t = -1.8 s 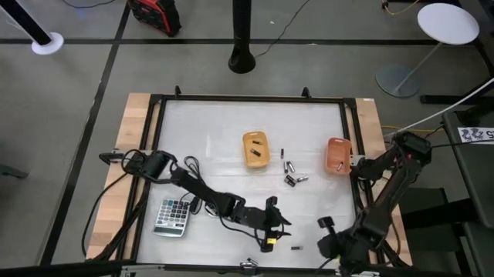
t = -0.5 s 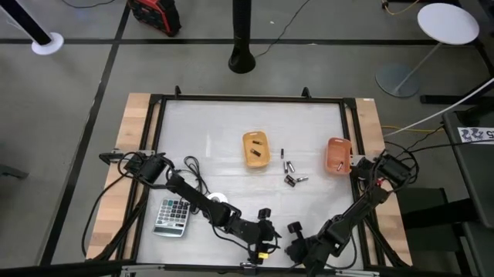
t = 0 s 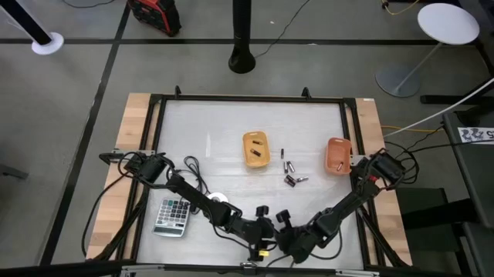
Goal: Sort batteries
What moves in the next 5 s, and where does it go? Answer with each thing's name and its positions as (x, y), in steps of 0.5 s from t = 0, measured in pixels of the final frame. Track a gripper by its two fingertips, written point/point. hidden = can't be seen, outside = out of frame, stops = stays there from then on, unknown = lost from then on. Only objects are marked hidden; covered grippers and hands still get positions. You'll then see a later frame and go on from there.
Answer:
robot's left gripper: (279, 234)/(278, 242) (275, 224)/(275, 232) (276, 215)/(276, 222) (274, 216)/(275, 223) (275, 218)/(275, 218) (279, 212)/(279, 213) (280, 182)/(281, 184) (257, 147)/(257, 148) (253, 141)/(255, 145) (282, 139)/(287, 144) (288, 143)/(293, 147)
robot's right gripper: (275, 236)/(275, 236) (281, 235)/(281, 235) (301, 229)/(301, 229) (318, 212)/(318, 212) (319, 210)/(319, 210) (319, 210)/(319, 210) (319, 209)/(319, 209) (321, 195)/(321, 195) (322, 172)/(322, 172) (325, 160)/(325, 160) (321, 162)/(321, 162)

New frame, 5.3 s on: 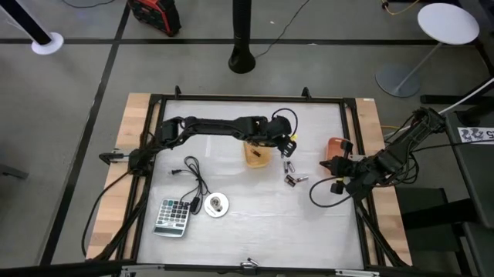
yellow plastic tray: (257, 149) (257, 149) (256, 149) (254, 149) (251, 148) (251, 148) (250, 148) (248, 147) stops
robot's left gripper: (283, 139)/(288, 143) (287, 149)/(291, 152) (278, 152)/(282, 155) (273, 156)/(276, 158) (290, 150)/(294, 153) (286, 146)/(289, 150) (280, 149)/(283, 153) (272, 150)/(275, 155) (284, 145)/(287, 149) (283, 146)/(287, 150) (284, 149)/(287, 153)

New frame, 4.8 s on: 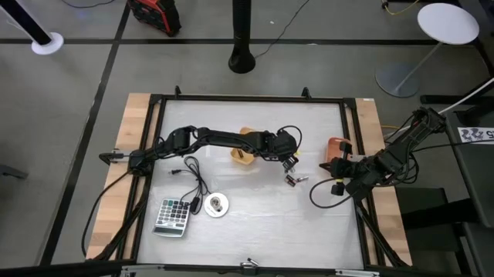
robot's left gripper: (283, 148)/(287, 151) (283, 149)/(287, 152) (282, 152)/(285, 155) (279, 151)/(283, 154) (278, 151)/(280, 153) (279, 153)/(279, 153) (286, 151)/(287, 151) (270, 146)/(270, 146) (250, 147)/(251, 148) (247, 146)/(249, 151) (249, 152)/(251, 156)
robot's right gripper: (320, 165)/(320, 165) (320, 167)/(320, 167) (320, 168)/(320, 168) (319, 169)/(319, 169) (319, 169)/(319, 169) (320, 170)/(320, 170) (320, 170)/(320, 170) (320, 172)/(320, 172) (319, 173)/(319, 173) (315, 179)/(316, 173) (308, 178)/(308, 171)

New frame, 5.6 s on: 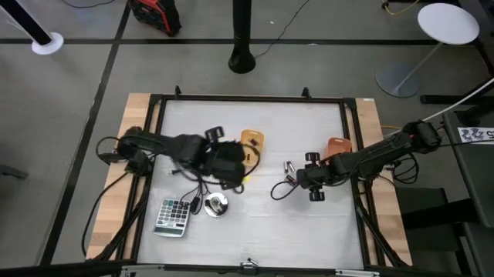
robot's left gripper: (234, 151)/(236, 156) (207, 162)/(209, 166) (224, 178)/(225, 182) (242, 177)/(243, 181) stops
robot's right gripper: (305, 182)/(305, 175) (304, 181)/(303, 175) (304, 181)/(303, 175) (304, 181)/(303, 175) (304, 180)/(304, 177) (305, 178)/(305, 177) (322, 170)/(322, 169) (340, 164)/(340, 163) (344, 162)/(344, 161) (314, 165)/(314, 164) (292, 172)/(293, 169)

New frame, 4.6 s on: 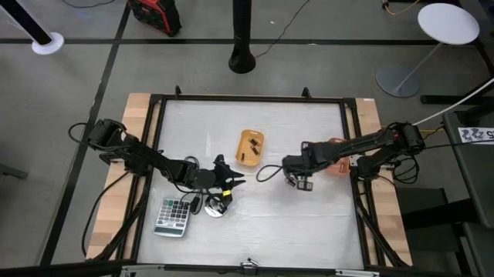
robot's left gripper: (244, 176)/(245, 180) (244, 177)/(245, 180) (244, 177)/(245, 181) (244, 177)/(245, 181) (244, 178)/(245, 181) (244, 178)/(245, 182) (244, 178)/(245, 182) (248, 172)/(249, 175) (248, 172)/(249, 176) (266, 190)/(265, 195) (259, 189)/(258, 192)
robot's right gripper: (303, 168)/(303, 167) (292, 171)/(294, 167) (290, 168)/(294, 164) (292, 171)/(294, 166) (291, 168)/(294, 163) (292, 170)/(295, 166) (294, 168)/(295, 168) (308, 163)/(308, 163) (301, 145)/(301, 145) (299, 153)/(301, 150) (309, 157)/(310, 154)

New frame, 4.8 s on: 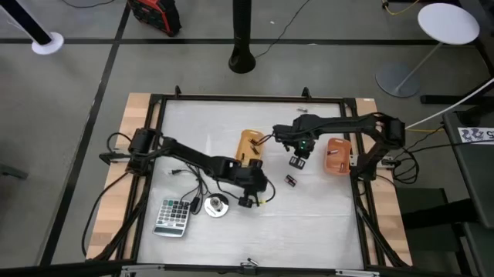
robot's left gripper: (264, 185)/(263, 189) (254, 190)/(252, 194) (252, 191)/(251, 194) (266, 191)/(266, 193) (296, 180)/(296, 182) (327, 164)/(327, 166) (334, 163)/(334, 166) (333, 165)/(333, 167) stops
robot's right gripper: (304, 155)/(305, 152) (311, 160)/(312, 157) (317, 165)/(318, 162) (324, 169)/(325, 166) (328, 172)/(328, 169) (333, 177)/(334, 173) (336, 172)/(336, 169) (345, 175)/(346, 171) (340, 176)/(341, 173) (335, 177)/(336, 174) (334, 178)/(336, 176)

